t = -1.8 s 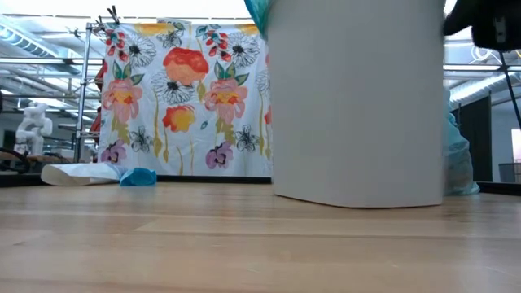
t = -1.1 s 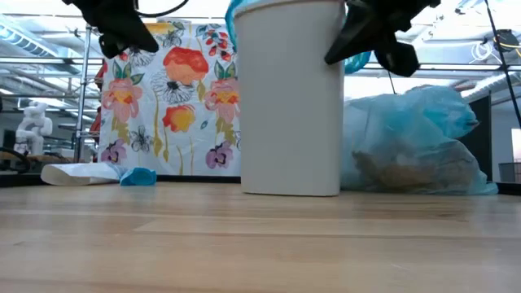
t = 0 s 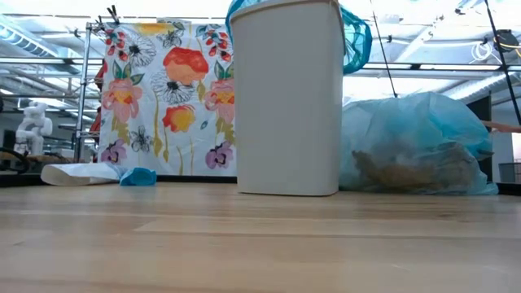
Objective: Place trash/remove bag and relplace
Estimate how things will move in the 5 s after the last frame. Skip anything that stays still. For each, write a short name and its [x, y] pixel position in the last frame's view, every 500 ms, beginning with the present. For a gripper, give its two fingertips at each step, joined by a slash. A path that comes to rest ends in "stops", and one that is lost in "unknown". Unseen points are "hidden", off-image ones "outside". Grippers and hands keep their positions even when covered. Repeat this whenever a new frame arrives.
robot's left gripper: outside outside outside [235, 1]/outside [241, 4]/outside [243, 0]/outside outside [224, 4]/outside [217, 6]/outside [220, 40]/[212, 29] [214, 10]/[206, 6]
robot's right gripper: outside outside outside outside [311, 1]/[312, 2] outside outside outside outside [327, 27]/[327, 27] [324, 22]/[324, 22]

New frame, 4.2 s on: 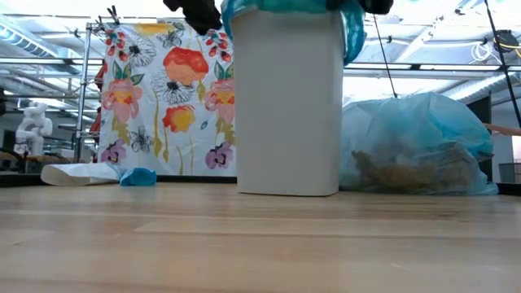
robot's left gripper: [216, 26]/[207, 13] [212, 27]/[206, 18] [217, 15]/[208, 14] [227, 20]/[223, 20] [228, 49]/[228, 49] [226, 67]/[226, 67] [227, 53]/[223, 50] [226, 19]/[221, 14] [222, 30]/[221, 27] [215, 40]/[215, 40] [225, 48]/[225, 48]
robot's right gripper: [330, 3]/[330, 3] [327, 25]/[327, 25] [323, 22]/[323, 22] [320, 20]/[320, 20] [319, 23]/[319, 23] [327, 29]/[327, 29] [324, 18]/[329, 28] outside outside/[377, 3] [432, 5]/[432, 5] [395, 50]/[395, 50]

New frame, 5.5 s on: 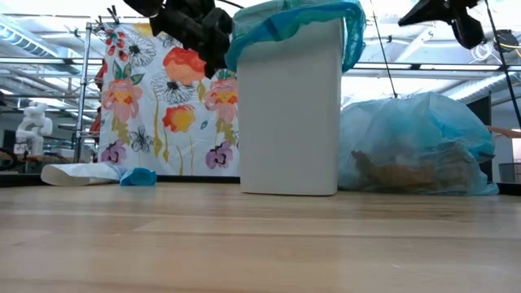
white trash bin: [289, 98] [289, 98] [289, 98] [285, 97] [283, 97] [284, 96] [286, 96] [286, 96] [286, 96] [278, 97] [258, 99]
empty teal bin liner: [295, 33] [295, 33] [294, 38] [289, 43] [286, 46] [286, 47] [285, 48] [284, 52] [282, 56] [274, 60] [254, 62]
robot's left gripper: [242, 66]/[242, 66] [244, 66]/[244, 66] [251, 70]/[251, 70] [246, 105]/[246, 105] [233, 74]/[233, 74] [216, 55]/[216, 55] [229, 63]/[229, 63] [213, 106]/[213, 106] [209, 66]/[209, 66] [183, 62]/[183, 62] [174, 55]/[174, 55]
robot's right gripper: [399, 28]/[399, 28] [366, 30]/[366, 30] [343, 60]/[343, 60] [332, 99]/[332, 99] [347, 64]/[347, 64] [356, 35]/[356, 35] [338, 60]/[338, 60] [338, 96]/[338, 96] [360, 79]/[360, 79] [323, 88]/[323, 88] [317, 84]/[317, 84]

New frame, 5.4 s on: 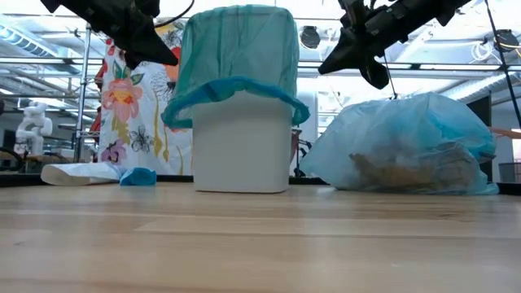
robot's left gripper: [176, 62]/[176, 61] [178, 81]/[177, 80] [159, 78]/[158, 76] [150, 86]/[149, 85] [129, 74]/[128, 72] [129, 86]/[127, 85] [123, 109]/[123, 108] stops
robot's right gripper: [319, 71]/[319, 71] [318, 75]/[318, 75] [340, 92]/[340, 93] [360, 98]/[360, 98] [379, 93]/[379, 94] [388, 107]/[387, 107] [397, 110]/[397, 110] stops

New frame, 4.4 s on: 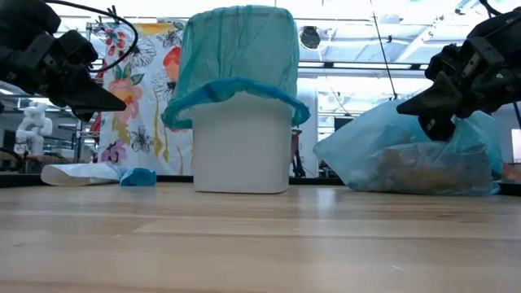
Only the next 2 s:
robot's right gripper: [397, 110]/[397, 110] [397, 110]/[397, 110] [417, 92]/[417, 92] stops

